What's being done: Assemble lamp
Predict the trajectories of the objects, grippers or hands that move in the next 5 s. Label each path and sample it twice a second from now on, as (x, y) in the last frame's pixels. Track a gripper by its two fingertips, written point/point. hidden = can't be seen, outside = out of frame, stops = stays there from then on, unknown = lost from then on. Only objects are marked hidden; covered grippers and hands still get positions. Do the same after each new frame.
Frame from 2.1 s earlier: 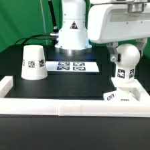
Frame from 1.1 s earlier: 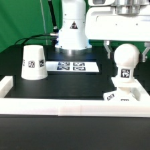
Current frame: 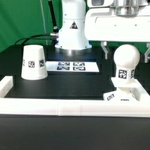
white lamp bulb: (126, 64) (128, 63) (130, 63) (128, 63) (127, 63) (127, 63) (127, 63) (128, 63) (126, 63) stops
gripper: (112, 60)/(141, 62) (115, 61)/(145, 60) (118, 62)/(144, 60) (119, 63)/(138, 59) (122, 64)/(132, 59) (123, 63)/(131, 59) (119, 63)/(135, 60) (116, 61)/(139, 60) (113, 60)/(139, 62) (115, 60)/(137, 63) (117, 59)/(139, 63)

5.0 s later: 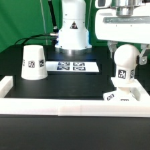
white lamp bulb: (126, 64) (127, 64) (127, 64) (127, 64) (127, 64) (127, 64) (126, 63) (126, 63) (125, 63) (124, 63) (123, 62)
white lamp base: (122, 93) (122, 93) (122, 93) (122, 93) (122, 93) (122, 93) (122, 93) (122, 93) (122, 93) (121, 92) (119, 92)
gripper: (117, 59)/(139, 63) (114, 59)/(142, 62) (113, 61)/(143, 61) (112, 62)/(139, 61) (114, 63)/(136, 60) (119, 62)/(133, 58) (119, 62)/(131, 58) (116, 61)/(135, 59) (112, 59)/(137, 60) (112, 59)/(137, 62) (113, 58)/(136, 62)

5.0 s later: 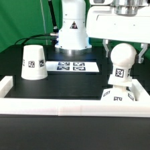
gripper: (113, 58)/(136, 62) (108, 50)/(137, 53) (105, 42)/(135, 43) (108, 45)/(137, 47) (96, 54)/(121, 56) (94, 54)/(119, 56) (79, 54)/(102, 55) (65, 53)/(89, 55) (44, 51)/(66, 53) (33, 51)/(53, 53) (37, 48)/(56, 50)

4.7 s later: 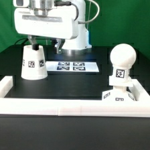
white lamp shade: (34, 63) (34, 63) (34, 63) (34, 63) (34, 63) (34, 63) (33, 62) (32, 61) (39, 56) (49, 49) (57, 46)
gripper: (38, 50)/(57, 53) (38, 46)/(56, 49) (38, 46)/(57, 49) (38, 46)/(56, 48) (34, 49)/(52, 51) (32, 53)/(50, 57) (37, 55)/(44, 56) (40, 56)/(41, 56) (45, 52)/(46, 52) (59, 40)/(60, 40) (61, 41)/(62, 41)

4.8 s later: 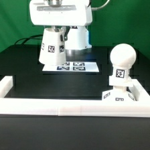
white lamp base: (120, 92) (120, 92) (120, 92) (120, 92) (120, 92) (120, 92) (120, 92) (119, 92) (118, 92) (117, 92) (113, 91)
white lamp shade: (53, 47) (63, 43) (74, 39) (79, 37) (96, 28) (109, 24) (117, 27) (121, 33) (121, 44) (121, 53) (116, 59)
gripper: (61, 41)/(62, 41) (69, 35)/(70, 35) (88, 27)/(89, 27) (87, 29)/(89, 29) (105, 19)/(107, 18) (125, 7)/(127, 7) (135, 17)/(137, 17) (134, 18)/(136, 17) (136, 32)/(138, 32) (133, 46)/(135, 46) (131, 47)/(140, 47)

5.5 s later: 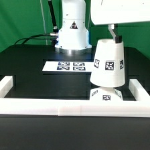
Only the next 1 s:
gripper: (121, 43)/outside (120, 26)/(149, 24) (120, 27)/outside

